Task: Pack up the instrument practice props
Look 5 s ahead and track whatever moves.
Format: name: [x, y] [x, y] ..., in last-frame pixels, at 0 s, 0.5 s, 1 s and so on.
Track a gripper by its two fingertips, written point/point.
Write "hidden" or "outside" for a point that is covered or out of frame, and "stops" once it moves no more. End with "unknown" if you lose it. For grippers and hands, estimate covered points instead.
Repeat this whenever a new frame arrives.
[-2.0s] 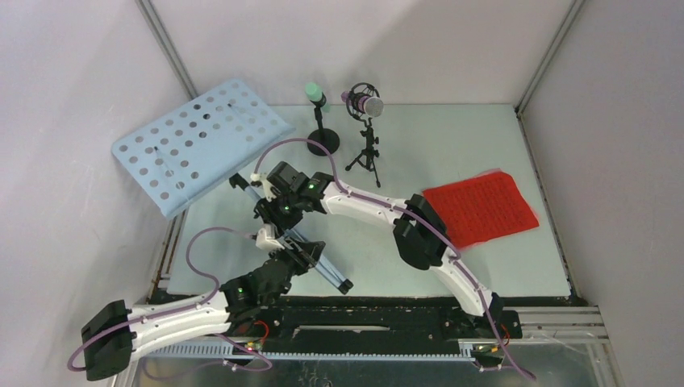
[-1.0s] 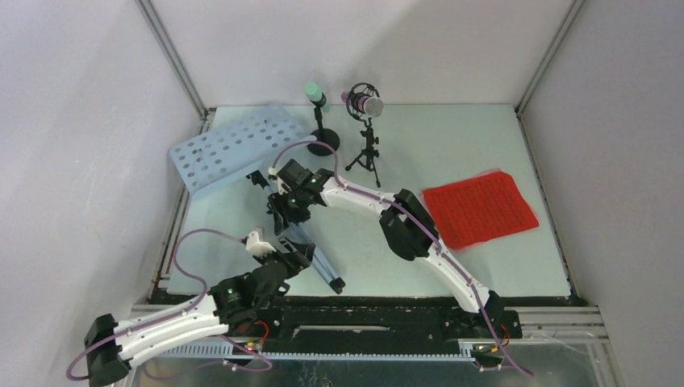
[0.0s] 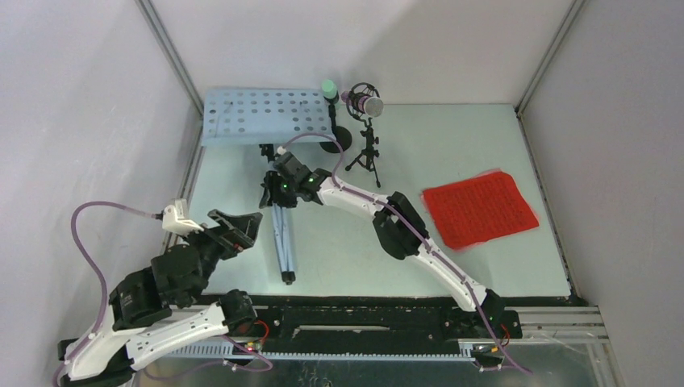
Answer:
light blue perforated music stand: [269, 151] [263, 160] stops
purple glitter microphone: [363, 103] [363, 103] [363, 103] [363, 103] [363, 103] [363, 102] [362, 101] [360, 97] [359, 103] [362, 130] [333, 176]
black tripod stand with shock mount: [364, 133] [364, 133] [364, 133] [364, 133] [364, 133] [364, 132] [364, 132] [363, 130] [362, 135] [365, 159] [342, 199]
robot's left gripper: [236, 223]/[259, 213] [233, 227]/[256, 218] [232, 229]/[258, 220] [229, 224]/[258, 219] [224, 220]/[256, 220] [241, 221]/[275, 221] stops
robot's right gripper: [263, 203]/[277, 204] [248, 191]/[269, 191] [252, 202]/[273, 195] [296, 204]/[320, 189] [356, 229]/[381, 217] [364, 185]/[389, 177] [356, 144]/[377, 135] [358, 133]/[368, 127] [364, 128]/[364, 127] [370, 160]/[371, 159] [342, 206]/[343, 205]

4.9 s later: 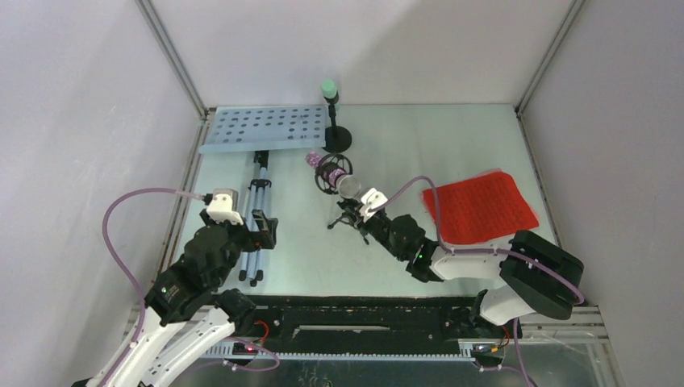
purple glitter microphone: [335, 174] [323, 188] stops
black tripod stand with shock mount: [343, 198] [335, 211] stops
robot's left gripper: [243, 218]/[275, 219] [242, 218]/[274, 218] [242, 218]/[274, 218] [249, 216]/[281, 219] [258, 230]/[289, 231] [256, 233]/[286, 232] [246, 210]/[273, 215] [274, 180]/[301, 184] [289, 175]/[311, 183] [295, 178]/[316, 183] [300, 185]/[317, 189]
robot's right gripper: [345, 202]/[346, 201] [332, 220]/[335, 217] [333, 232]/[350, 215] [353, 262]/[372, 247] [384, 259]/[412, 259] [392, 255]/[419, 265] [408, 230]/[434, 237] [397, 218]/[421, 220] [351, 199]/[377, 198] [332, 190]/[359, 189] [324, 196]/[351, 194]

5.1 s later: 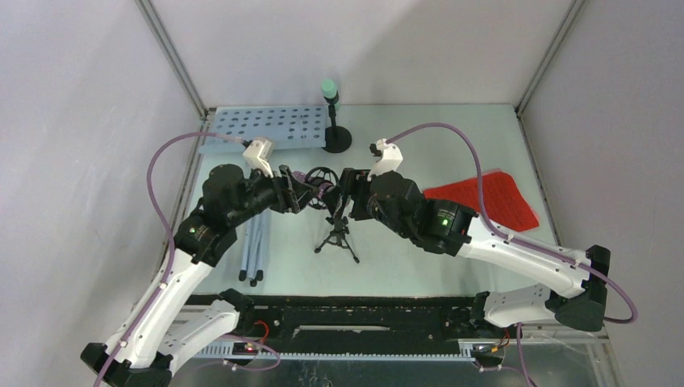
purple glitter microphone: [321, 189] [322, 189] [322, 188] [322, 188] [326, 191] [334, 196] [348, 200] [373, 209] [402, 234] [404, 235] [406, 242]
black tripod stand with shock mount: [332, 213] [332, 213] [333, 213] [333, 213] [336, 216] [339, 219] [339, 221] [336, 218] [335, 213] [333, 209] [343, 188]
robot's left gripper: [301, 186]/[317, 189] [307, 183]/[316, 185] [310, 183]/[312, 183] [310, 183]/[311, 184] [311, 184]/[312, 185] [315, 191]/[316, 191] [312, 189]/[314, 190] [308, 187]/[309, 187] [306, 187]/[307, 187] [312, 184]/[313, 184] [335, 160]/[335, 161]
robot's right gripper: [324, 196]/[351, 194] [325, 198]/[349, 196] [323, 199]/[348, 197] [326, 197]/[344, 195] [329, 199]/[348, 196] [338, 207]/[356, 204] [358, 210]/[375, 205] [391, 214]/[407, 207] [408, 214]/[427, 209] [398, 222]/[419, 218] [403, 229]/[423, 226]

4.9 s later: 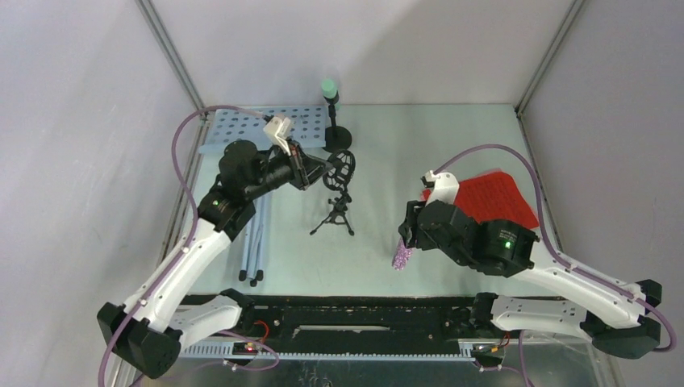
purple glitter microphone: [406, 242] [407, 245] [408, 249] [409, 250] [409, 251] [406, 250] [400, 247] [385, 246] [364, 251] [350, 258] [340, 251]
black tripod stand with shock mount: [338, 192] [364, 170] [391, 148] [388, 149] [384, 151] [381, 153] stops
robot's left gripper: [331, 164]/[331, 165] [360, 133]/[361, 133] [386, 116]/[387, 116] [389, 118]/[389, 118] [376, 120]/[381, 122] [359, 126]/[374, 133] [332, 141]/[351, 151] [325, 207]/[343, 227] [351, 240]/[365, 269] [357, 253]/[362, 264] [346, 247]/[354, 254]
robot's right gripper: [403, 227]/[423, 224] [403, 231]/[423, 228] [405, 233]/[425, 231] [406, 236]/[426, 233] [407, 236]/[426, 233] [406, 235]/[426, 232] [404, 235]/[424, 232] [378, 228]/[397, 223] [360, 235]/[378, 229] [346, 247]/[363, 238] [344, 241]/[373, 227]

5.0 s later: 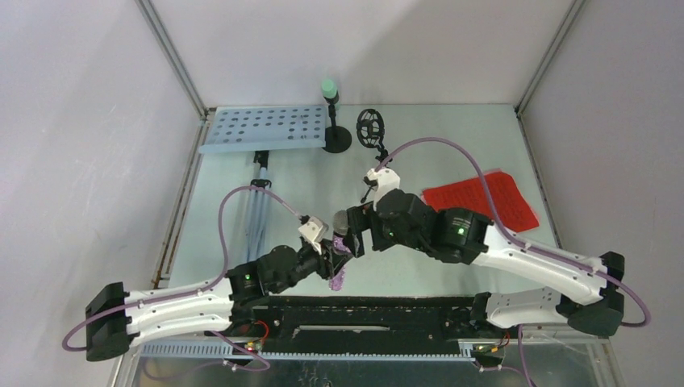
purple glitter microphone: [339, 250] [309, 229] [305, 216] stops
robot's left gripper: [343, 246]/[351, 253] [306, 226]/[317, 227] [297, 210]/[308, 210] [297, 214]/[308, 214] [292, 212]/[313, 210] [284, 180]/[311, 176] [308, 150]/[333, 148] [322, 125]/[343, 123] [328, 112]/[345, 110] [331, 113]/[344, 111] [334, 111]/[341, 110]
robot's right gripper: [345, 240]/[375, 226] [363, 234]/[394, 221] [365, 240]/[397, 227] [368, 244]/[398, 232] [367, 246]/[398, 233] [369, 241]/[401, 230] [379, 244]/[411, 234] [391, 242]/[424, 233] [397, 239]/[429, 230] [399, 238]/[432, 230] [402, 239]/[434, 232]

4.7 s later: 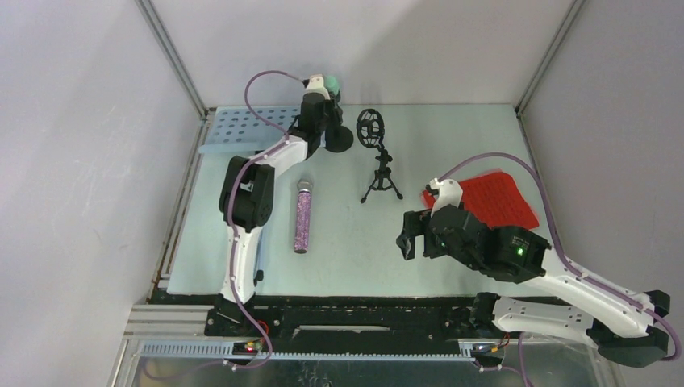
mint green microphone: [332, 89] [334, 99] [336, 111] [340, 140] [345, 178] [366, 214] [373, 223] [373, 223] [371, 222] [376, 221] [385, 218]
black round-base microphone stand: [338, 129] [339, 141] [342, 152] [344, 180] [345, 218] [360, 249] [368, 258] [370, 259] [370, 259] [373, 257] [381, 253]
robot's left gripper: [334, 112]/[342, 110] [336, 113]/[342, 112] [336, 130]/[342, 131] [336, 152]/[341, 153] [343, 196]/[348, 199] [364, 229]/[366, 234] [374, 238]/[376, 243] [376, 240]/[378, 245] [376, 240]/[378, 246] [378, 241]/[380, 246] [388, 232]/[390, 238]
robot's right gripper: [400, 239]/[432, 231] [403, 240]/[435, 232] [405, 244]/[436, 236] [410, 244]/[442, 237] [414, 245]/[445, 239] [415, 231]/[444, 223] [376, 242]/[399, 217] [361, 232]/[380, 211] [363, 226]/[376, 211] [369, 226]/[383, 212] [378, 218]/[393, 204]

